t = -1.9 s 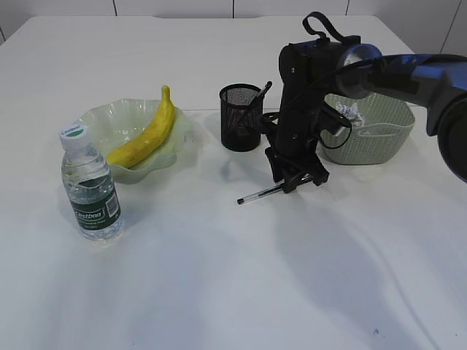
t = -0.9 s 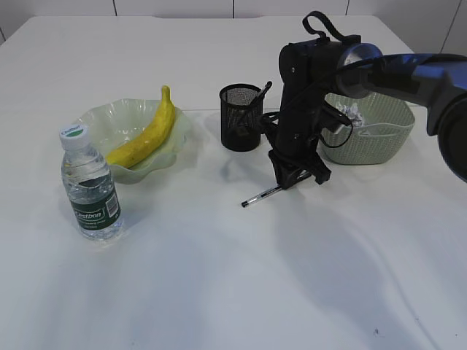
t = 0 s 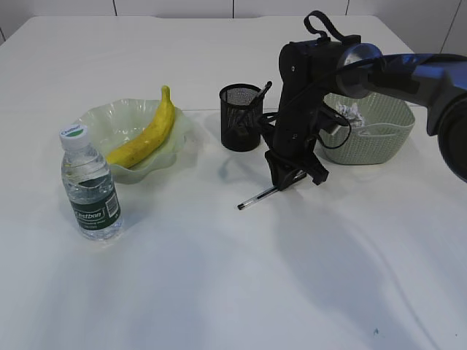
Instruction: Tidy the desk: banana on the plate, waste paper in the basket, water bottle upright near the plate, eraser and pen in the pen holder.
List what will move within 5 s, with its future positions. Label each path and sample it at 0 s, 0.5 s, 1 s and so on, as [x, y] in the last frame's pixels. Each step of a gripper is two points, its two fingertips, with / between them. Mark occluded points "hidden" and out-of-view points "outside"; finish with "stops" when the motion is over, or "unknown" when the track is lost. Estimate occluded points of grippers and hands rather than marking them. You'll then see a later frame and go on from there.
black and clear pen: [272, 191] [269, 179] [274, 163] [282, 140] [291, 116] [296, 89] [291, 56] [284, 30] [272, 24] [265, 20] [255, 7]
robot's right gripper: [280, 184]/[282, 186] [276, 172]/[279, 174] [279, 155]/[282, 157] [286, 146]/[289, 148] [298, 107]/[301, 108] [303, 82]/[306, 83] [303, 35]/[306, 35] [292, 11]/[295, 12] [277, 7]/[280, 8] [274, 3]/[277, 4] outside

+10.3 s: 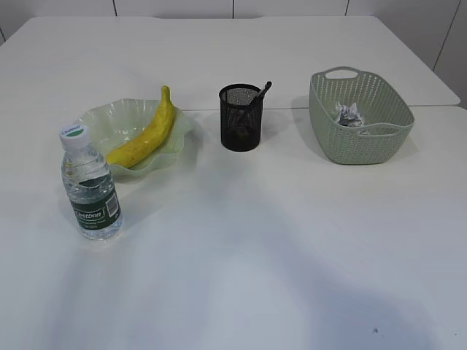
black and clear pen: hidden hidden hidden hidden hidden hidden [268, 36] [266, 42] [257, 47] stops
robot's right gripper: outside outside outside outside outside [270, 3]/[275, 2] [267, 42]/[271, 41] [265, 50]/[270, 50] [256, 52]/[260, 51] [263, 51]/[267, 51] [260, 47]/[264, 46]

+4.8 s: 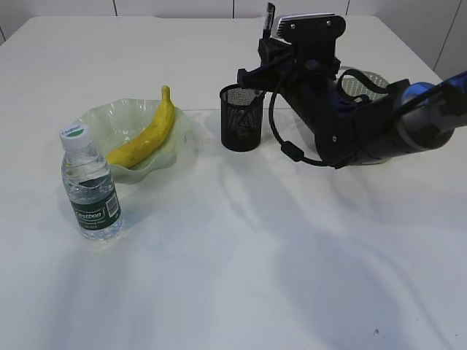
black and clear pen: [263, 45] [252, 54] [247, 64] [245, 72] [244, 77] [245, 79] [245, 79] [243, 87] [239, 104] stops
robot's right gripper: [264, 48]/[268, 48] [254, 57]/[258, 56] [248, 66]/[252, 66] [246, 69]/[249, 68] [247, 79]/[251, 78] [247, 79]/[251, 78] [248, 80]/[252, 79] [246, 83]/[253, 81] [245, 79]/[254, 78] [253, 30]/[262, 28] outside

